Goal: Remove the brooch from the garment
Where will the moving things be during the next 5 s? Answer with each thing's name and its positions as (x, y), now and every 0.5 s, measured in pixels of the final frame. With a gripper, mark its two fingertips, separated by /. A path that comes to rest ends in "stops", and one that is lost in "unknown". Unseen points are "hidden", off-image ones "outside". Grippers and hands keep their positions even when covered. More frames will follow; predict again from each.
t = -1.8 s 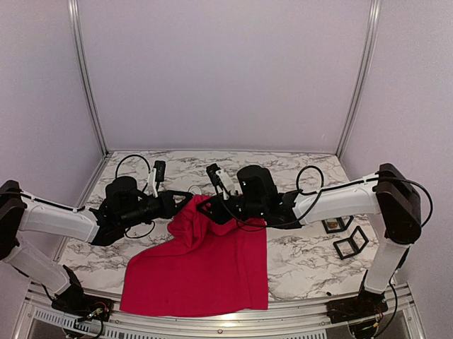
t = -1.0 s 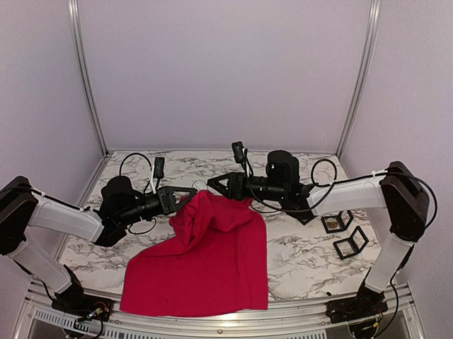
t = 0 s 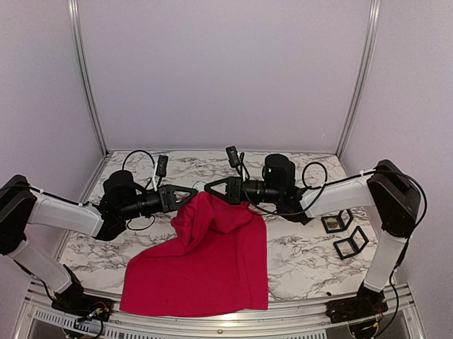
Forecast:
round white brooch: (200, 189) (198, 192) (195, 196) (194, 198) (192, 199) (191, 200) (192, 198) (194, 194) (196, 190) (198, 188) (197, 187)
robot's left gripper: (196, 193)/(196, 192) (190, 186)/(193, 187) (188, 183)/(192, 187) (189, 189)/(192, 195) (193, 195)/(195, 199) (193, 196)/(194, 198) (194, 202)/(194, 202) (189, 203)/(189, 203) (191, 192)/(191, 192) (195, 190)/(195, 190) (195, 188)/(195, 188)
robot's right gripper: (205, 188)/(205, 188) (205, 185)/(205, 185) (201, 194)/(201, 194) (198, 198)/(198, 198) (197, 199)/(197, 198) (197, 199)/(197, 199) (198, 201)/(198, 199) (198, 199)/(207, 191) (202, 194)/(214, 191) (212, 188)/(222, 190) (209, 191)/(216, 194)

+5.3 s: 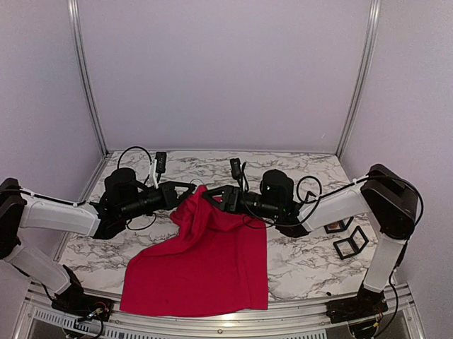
round white brooch: (196, 186) (195, 184) (198, 187) (202, 185) (204, 182) stops
robot's left gripper: (194, 187)/(194, 187) (192, 185)/(193, 185) (197, 187)/(197, 187) (200, 186)/(200, 186) (204, 180)/(204, 180) (202, 181)/(202, 181) (203, 180)/(203, 180) (203, 180)/(203, 180) (202, 180)/(202, 180) (201, 184)/(202, 184) (202, 185)/(202, 185)
robot's right gripper: (203, 195)/(208, 197) (198, 198)/(198, 198) (198, 203)/(198, 203) (200, 206)/(203, 206) (213, 183)/(221, 184) (213, 185)/(218, 186) (207, 181)/(210, 182) (206, 182)/(208, 183) (204, 182)/(204, 182) (202, 188)/(203, 186) (210, 184)/(213, 180)

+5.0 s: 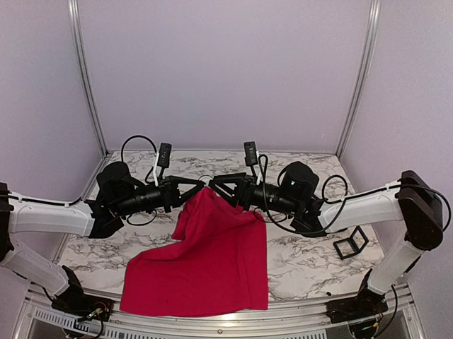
round white brooch: (206, 182) (207, 182) (206, 183) (205, 181) (204, 184) (204, 187) (204, 187) (204, 189) (203, 189) (200, 179) (200, 175)
robot's left gripper: (203, 184)/(203, 184) (203, 186)/(203, 186) (203, 184)/(203, 184) (202, 183)/(202, 183) (202, 186)/(202, 186) (202, 190)/(202, 190) (203, 191)/(203, 191) (202, 191)/(202, 191) (199, 191)/(199, 191) (195, 180)/(195, 180) (196, 177)/(196, 177)
robot's right gripper: (210, 183)/(215, 179) (210, 187)/(217, 183) (207, 187)/(214, 183) (206, 185)/(209, 183) (206, 188)/(208, 186) (205, 190)/(208, 189) (206, 190)/(210, 188) (205, 184)/(213, 181) (211, 176)/(222, 173) (212, 187)/(216, 184) (202, 188)/(205, 185)

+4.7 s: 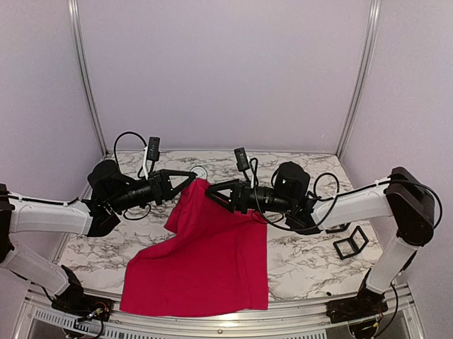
round white brooch: (199, 174) (200, 177) (199, 174) (195, 174) (193, 178) (191, 180) (187, 178) (185, 169) (187, 162) stops
robot's left gripper: (195, 176)/(195, 176) (196, 179)/(196, 179) (195, 177)/(195, 177) (192, 175)/(192, 175) (189, 180)/(189, 180) (188, 182)/(188, 182) (184, 182)/(184, 182) (181, 168)/(181, 168) (183, 162)/(183, 162) stops
robot's right gripper: (206, 193)/(209, 189) (200, 184)/(202, 182) (200, 183)/(201, 180) (193, 196)/(197, 192) (197, 197)/(197, 196) (199, 197)/(199, 197) (199, 197)/(200, 197) (194, 185)/(202, 180) (197, 169)/(199, 167) (195, 166)/(195, 165) (194, 165)/(194, 165)

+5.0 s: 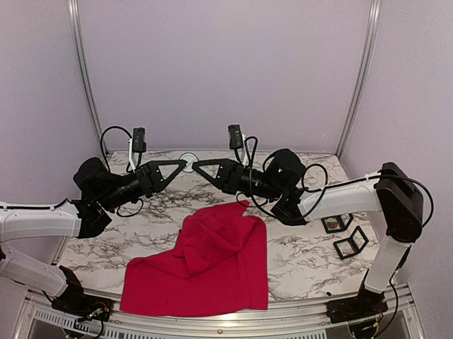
round white brooch: (188, 162) (193, 174) (198, 186) (197, 196) (195, 201) (196, 203) (191, 179) (194, 167) (196, 168) stops
robot's left gripper: (185, 164)/(185, 164) (182, 166)/(184, 168) (187, 187)/(187, 190) (189, 194)/(189, 198) (192, 199)/(192, 199) (192, 201)/(192, 201) (185, 177)/(185, 177) (189, 168)/(189, 168) (191, 169)/(191, 169) stops
robot's right gripper: (194, 165)/(194, 165) (204, 174)/(204, 174) (206, 190)/(206, 190) (203, 195)/(203, 195) (201, 202)/(201, 202) (199, 200)/(199, 192) (208, 189)/(211, 182) (200, 172)/(200, 169) (195, 169)/(196, 166) (194, 175)/(196, 172) (195, 173)/(197, 170)

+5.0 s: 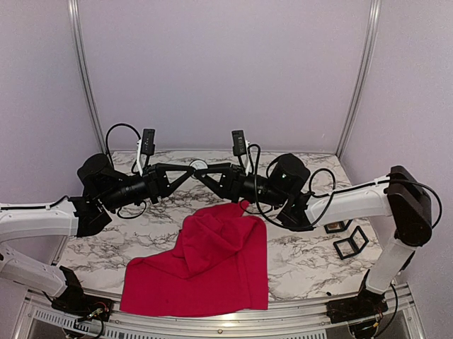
round white brooch: (198, 169) (198, 169) (198, 170) (198, 170) (198, 170) (198, 170) (198, 168) (199, 168) (199, 168) (199, 166) (203, 157)
robot's left gripper: (193, 170)/(193, 170) (193, 170)/(193, 170) (193, 171)/(193, 171) (194, 172)/(194, 172) (194, 172)/(194, 172) (193, 171)/(193, 171) (193, 170)/(193, 170) (194, 169)/(194, 169) (194, 170)/(194, 170) (195, 168)/(195, 168) (198, 157)/(198, 157)
robot's right gripper: (195, 173)/(197, 170) (197, 179)/(199, 175) (201, 174)/(202, 171) (199, 171)/(200, 169) (199, 170)/(199, 169) (199, 168)/(200, 167) (200, 166)/(201, 165) (201, 164)/(202, 164) (202, 165)/(203, 165) (205, 160)/(211, 158) (215, 151)/(227, 149)

